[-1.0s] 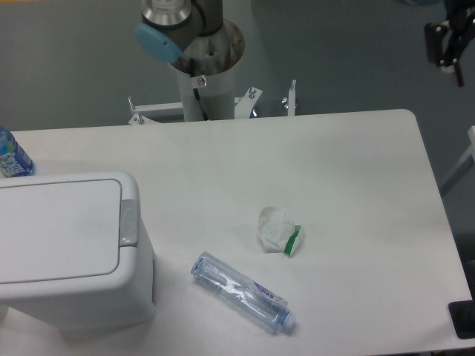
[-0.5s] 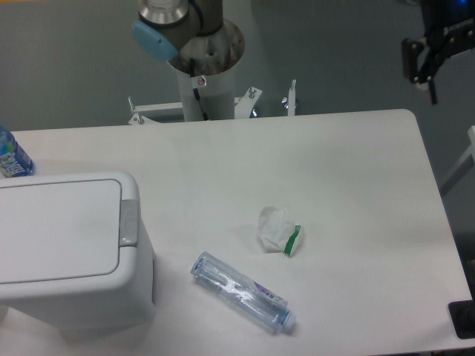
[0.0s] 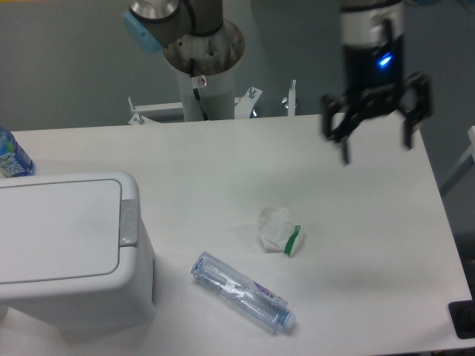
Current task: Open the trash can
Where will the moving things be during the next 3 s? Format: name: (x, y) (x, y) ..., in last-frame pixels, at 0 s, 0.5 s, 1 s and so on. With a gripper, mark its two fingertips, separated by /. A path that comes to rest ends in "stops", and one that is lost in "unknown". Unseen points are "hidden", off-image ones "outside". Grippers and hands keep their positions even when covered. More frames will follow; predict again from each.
white trash can lid: (58, 231) (58, 231) (58, 231) (58, 231) (58, 231) (47, 222) (7, 226)
gripper: (406, 148)/(348, 162) (299, 206)/(244, 211) (235, 230)/(178, 230) (202, 232)/(145, 229) (192, 235)/(135, 231) stops

